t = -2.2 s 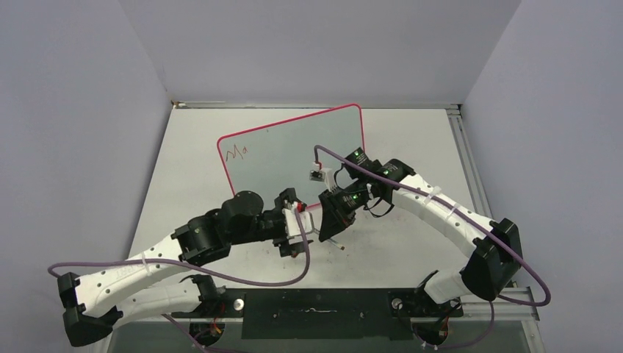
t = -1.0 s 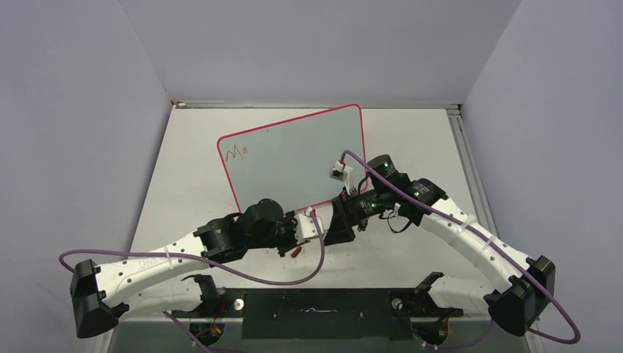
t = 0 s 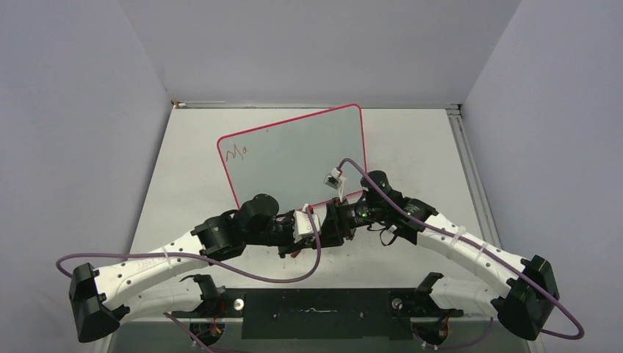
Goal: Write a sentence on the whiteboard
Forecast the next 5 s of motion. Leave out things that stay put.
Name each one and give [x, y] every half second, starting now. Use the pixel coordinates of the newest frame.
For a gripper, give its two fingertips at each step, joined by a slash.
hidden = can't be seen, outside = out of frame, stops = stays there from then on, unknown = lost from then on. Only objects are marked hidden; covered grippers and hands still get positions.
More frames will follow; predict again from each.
white marker with red tip: [319, 232] [313, 214] [306, 197] [280, 171] [264, 162] [258, 158] stops
robot's left gripper: [314, 240]/[314, 244] [309, 226]/[314, 250] [237, 148]/[263, 164] [201, 140]/[228, 144] [213, 143]/[228, 144] [216, 144]/[226, 145] stops
robot's right gripper: [313, 246]/[316, 241] [315, 238]/[317, 237] [308, 201]/[311, 199] [276, 171]/[279, 168] [261, 164]/[265, 162] [256, 161]/[259, 158] [256, 161]/[259, 158] [256, 160]/[259, 158] [258, 170]/[261, 167] [261, 168]/[265, 165] [259, 160]/[263, 158]

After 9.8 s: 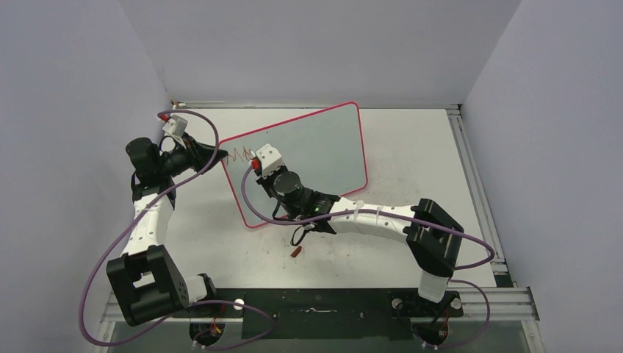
robot's right gripper: [263, 169]/[266, 166] [264, 170]/[267, 168] [267, 174]/[270, 171] [267, 169]/[270, 166] [268, 171]/[272, 168] [272, 166]/[276, 164] [268, 165]/[271, 163] [267, 172]/[271, 170] [270, 176]/[273, 173] [274, 175]/[277, 172] [275, 176]/[278, 174]

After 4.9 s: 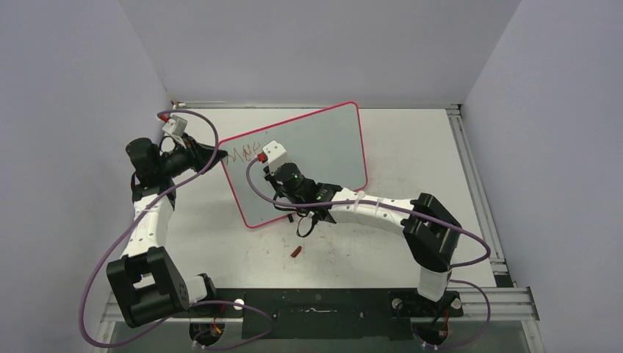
white marker with red tip: [267, 160] [283, 160] [298, 188] [313, 216] [327, 237] [319, 223] [316, 227] [316, 230] [316, 230] [317, 230] [324, 208]
robot's left gripper: [224, 150]/[226, 151] [206, 146]/[225, 152] [258, 159]/[278, 183] [305, 215]/[310, 249] [308, 241]/[308, 245] [305, 229]/[306, 232] [309, 236]/[309, 239] [308, 236]/[309, 239] [308, 238]/[309, 241] [306, 229]/[309, 246] [255, 153]/[277, 174]
robot's right gripper: [275, 175]/[278, 173] [285, 171]/[288, 168] [317, 210]/[318, 208] [315, 247]/[316, 245] [316, 248]/[318, 245] [325, 228]/[334, 215] [319, 227]/[324, 220] [311, 238]/[314, 233] [311, 237]/[313, 234] [312, 234]/[313, 233] [324, 207]/[327, 206]

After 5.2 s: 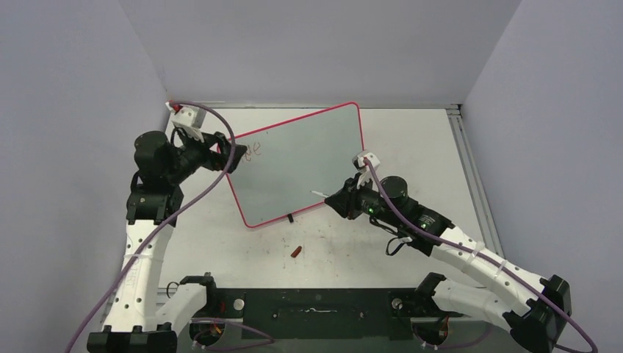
white marker with red tip: [327, 197] [316, 178] [308, 162] [300, 155] [290, 154] stops
robot's left gripper: [219, 136]/[245, 146] [210, 153]/[230, 157] [214, 154]/[232, 159] [220, 161]/[234, 163] [231, 164]/[233, 164] [238, 170]/[239, 170] [243, 173]/[245, 174] stops
robot's right gripper: [326, 200]/[329, 198] [311, 180]/[313, 177] [307, 159]/[310, 157] [294, 158]/[297, 155] [286, 155]/[290, 153] [286, 158]/[290, 156] [290, 157]/[294, 155] [291, 157]/[295, 155] [290, 160]/[293, 157] stops

